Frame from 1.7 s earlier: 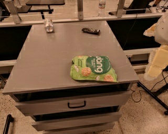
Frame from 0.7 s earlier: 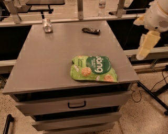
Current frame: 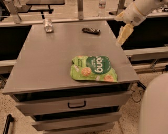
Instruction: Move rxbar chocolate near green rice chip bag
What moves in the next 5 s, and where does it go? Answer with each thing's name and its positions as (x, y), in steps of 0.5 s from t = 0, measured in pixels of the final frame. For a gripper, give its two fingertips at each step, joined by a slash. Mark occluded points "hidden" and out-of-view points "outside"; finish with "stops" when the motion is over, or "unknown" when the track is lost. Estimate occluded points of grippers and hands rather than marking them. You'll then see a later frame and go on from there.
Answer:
robot gripper: (118, 44)/(115, 19) (118, 41)/(116, 14) (116, 38)/(117, 11) (113, 35)/(118, 9) (107, 34)/(114, 13) (102, 34)/(109, 18) (97, 36)/(104, 21) (93, 37)/(101, 24) (91, 37)/(99, 24) stops

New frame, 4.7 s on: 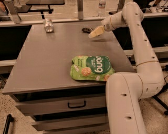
black rxbar chocolate bar: (91, 31) (91, 31) (91, 31) (91, 31) (91, 31) (91, 31) (89, 31) (88, 31) stops
robot gripper: (90, 36)/(98, 23) (90, 38)/(98, 25) (90, 39)/(99, 26) (90, 40)/(99, 27) (89, 38)/(97, 27) (88, 37)/(95, 28) (89, 34)/(94, 28) (90, 33)/(94, 28) stops

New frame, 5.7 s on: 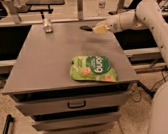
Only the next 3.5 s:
black rxbar chocolate bar: (90, 28) (96, 30) (104, 34) (108, 38) (107, 40) (102, 46) (93, 55) (92, 56)
robot gripper: (93, 30)/(97, 25) (101, 32)/(103, 27) (109, 36)/(111, 30) (113, 40)/(115, 34) (113, 42)/(114, 36) (107, 48)/(108, 40) (99, 57)/(98, 48) (98, 58)/(97, 49)

